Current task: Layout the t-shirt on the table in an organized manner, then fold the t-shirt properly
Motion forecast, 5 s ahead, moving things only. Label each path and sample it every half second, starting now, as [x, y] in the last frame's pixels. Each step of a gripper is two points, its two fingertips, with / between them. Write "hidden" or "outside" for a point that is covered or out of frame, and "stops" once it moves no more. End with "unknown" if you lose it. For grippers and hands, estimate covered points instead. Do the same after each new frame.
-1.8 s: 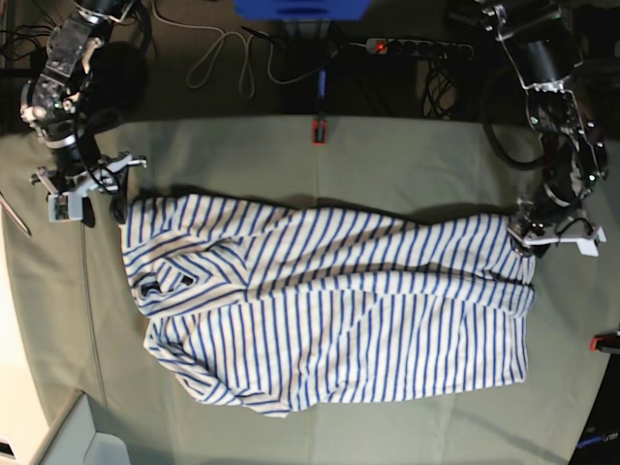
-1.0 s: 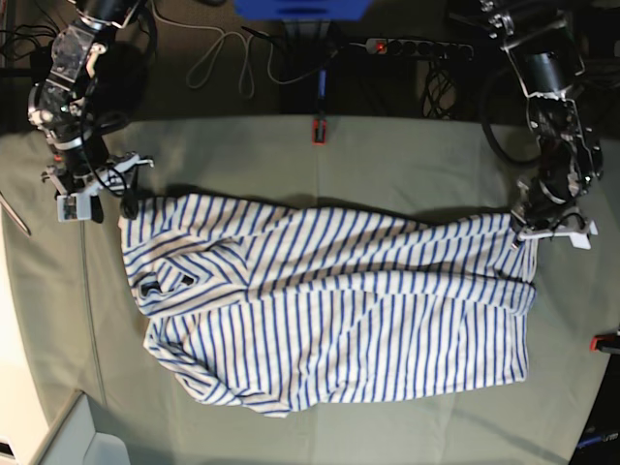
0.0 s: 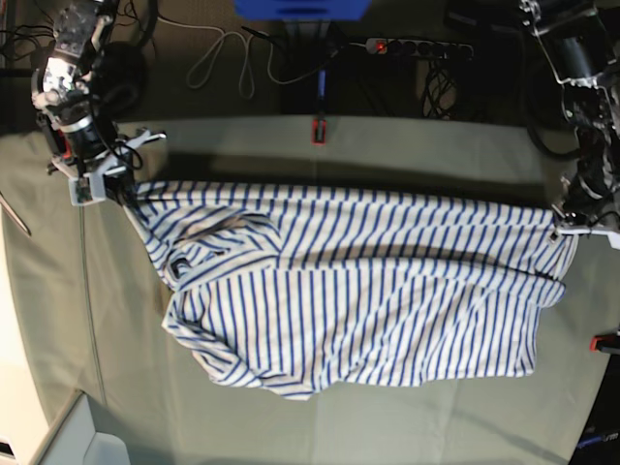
blue and white striped t-shirt: [349, 284] [353, 258] [356, 237] [356, 235] [355, 234] [355, 232] [355, 232] [355, 232] [355, 232] [353, 232] [348, 231]
robot's left gripper: [565, 226]/[563, 229] [561, 181]/[559, 183] [570, 168]/[568, 170] [573, 167]/[566, 173] outside/[608, 213] [597, 313]/[584, 331] [565, 325]/[546, 336] [568, 304]/[550, 314] [565, 291]/[546, 301] stops
robot's right gripper: [132, 202]/[131, 202] [136, 160]/[135, 160] [140, 132]/[138, 133] [146, 128]/[131, 131] [125, 146]/[97, 152] [123, 182]/[94, 188] [125, 212]/[96, 217] [180, 293]/[153, 303] [206, 287]/[182, 296] [195, 283]/[188, 285] [134, 281]/[132, 281]

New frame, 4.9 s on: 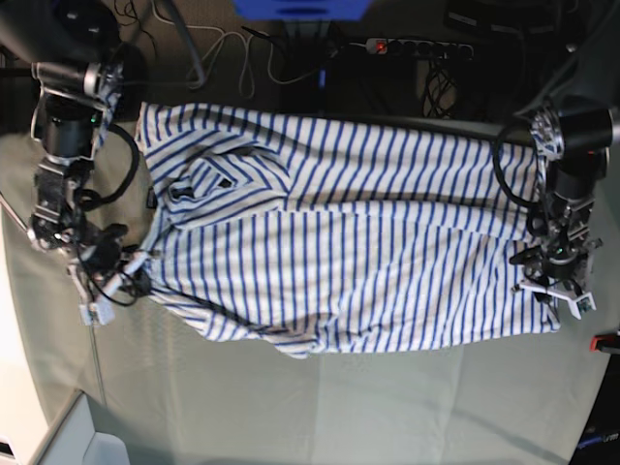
blue and white striped t-shirt: [349, 232] [344, 230] [339, 229] [336, 229] [336, 229] [336, 229] [334, 228] stops
robot's left gripper: [565, 287]/[546, 297] [569, 286]/[542, 301] [552, 292]/[514, 311] [536, 296]/[529, 299] [537, 293]/[530, 296] [542, 281]/[524, 290] [542, 279]/[524, 288] [544, 282]/[526, 291] [574, 292]/[531, 315] [533, 288]/[507, 297] [524, 290]/[521, 291]
robot's right gripper: [149, 289]/[147, 289] [121, 262]/[119, 262] [104, 280]/[87, 281] [188, 283]/[164, 298] [203, 287]/[179, 301] [199, 294]/[195, 297] [138, 326]/[136, 327] [110, 286]/[108, 286] [112, 283]/[110, 283] [106, 285]/[104, 284] [118, 310]/[112, 310]

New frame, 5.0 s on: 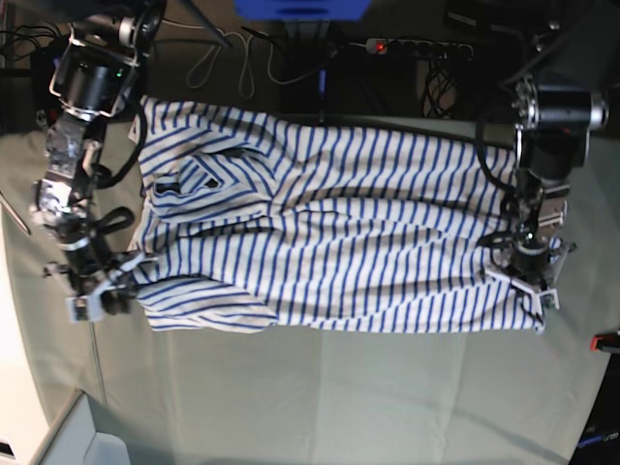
blue and white striped t-shirt: [331, 226] [331, 225] [334, 216] [337, 209] [339, 207] [339, 207] [339, 207] [340, 207] [340, 207] [339, 219] [336, 240]
robot's left gripper: [524, 289]/[522, 290] [522, 284]/[519, 285] [525, 286]/[522, 287] [543, 256]/[541, 257] [599, 271]/[571, 292] [570, 293]/[543, 311] [557, 273]/[539, 284] [553, 279]/[551, 280] [554, 279]/[552, 281] [555, 279]/[553, 280] [575, 322]/[573, 324]
robot's right gripper: [127, 308]/[118, 309] [175, 300]/[143, 307] [138, 281]/[137, 281] [156, 234]/[155, 234] [163, 231]/[161, 232] [167, 236]/[148, 244] [159, 267]/[139, 275] [164, 284]/[139, 293] [174, 269]/[154, 277] [159, 300]/[156, 301] [159, 367]/[157, 368]

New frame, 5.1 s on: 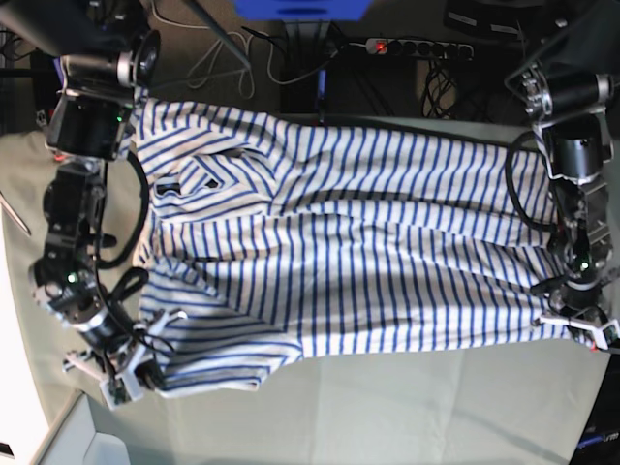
blue and white striped t-shirt: [335, 242] [332, 250] [341, 224] [347, 206] [344, 201] [340, 197] stops
robot's left gripper: [577, 329]/[575, 331] [578, 331]/[576, 332] [577, 305]/[575, 306] [585, 296]/[583, 297] [590, 271]/[588, 272] [571, 259]/[569, 260] [564, 251]/[562, 252] [567, 246]/[564, 246] [581, 235]/[559, 242] outside/[602, 291] [584, 260]/[572, 268]
robot's right gripper: [160, 377]/[158, 378] [166, 410]/[163, 411] [179, 302]/[177, 303] [176, 228]/[174, 229] [180, 208]/[177, 210] [186, 176]/[184, 177] [159, 164]/[157, 165] [160, 171]/[157, 171] [160, 171]/[158, 171] [169, 177]/[167, 177] [178, 177]/[175, 178]

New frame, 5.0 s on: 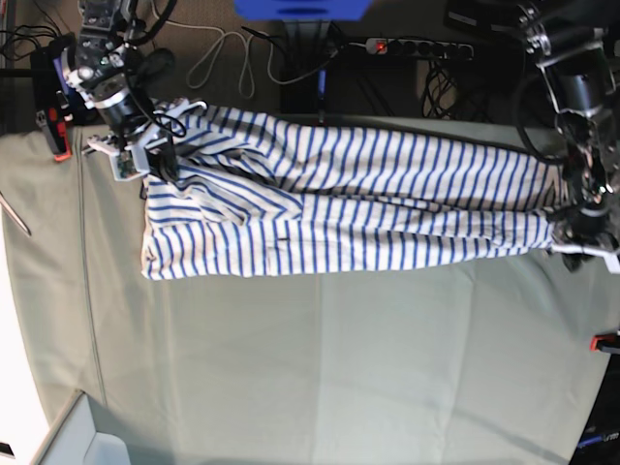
blue and white striped t-shirt: [338, 195] [338, 195] [338, 195] [338, 195] [338, 194] [338, 192] [338, 192] [338, 192] [338, 192] [346, 202] [349, 209]
robot's left gripper: [584, 260]/[572, 268] [581, 199]/[569, 206] [574, 183]/[562, 189] [577, 177]/[564, 179] [611, 199]/[599, 203] [599, 204]/[587, 208] [607, 210]/[584, 220] [578, 198]/[552, 211] [552, 198]/[532, 208] [573, 242]/[569, 244] [575, 275]/[571, 276]
robot's right gripper: [178, 177]/[175, 178] [177, 177]/[175, 178] [177, 177]/[175, 177] [178, 177]/[175, 178] [173, 172]/[171, 173] [164, 166]/[161, 167] [178, 128]/[175, 129] [181, 129]/[159, 138] [183, 136]/[160, 145] [183, 146]/[160, 155] [182, 154]/[159, 163]

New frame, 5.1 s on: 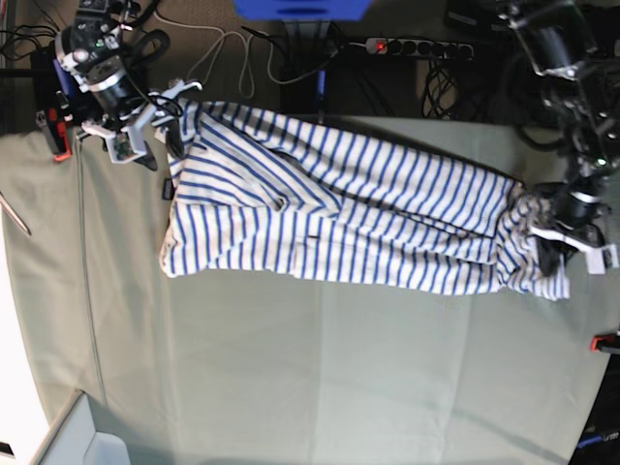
blue and white striped t-shirt: [347, 208] [325, 203] [315, 203] [315, 203] [315, 203] [315, 203] [315, 203] [327, 205] [362, 210] [385, 214] [393, 214]
robot's left gripper: [554, 268]/[550, 270] [434, 272]/[428, 272] [371, 236]/[357, 234] [384, 288]/[332, 282] [506, 245]/[460, 249] [519, 241]/[474, 247] [547, 232]/[503, 242] [585, 226]/[543, 241] outside/[588, 228] outside/[615, 190] outside/[612, 174]
robot's right gripper: [183, 154]/[160, 163] [182, 154]/[159, 164] [183, 155]/[160, 164] [185, 177]/[158, 186] [187, 186]/[153, 196] [198, 187]/[165, 195] [212, 179]/[180, 185] [222, 192]/[217, 193] [293, 223]/[287, 227] [416, 213]/[413, 219] [439, 219]/[437, 225]

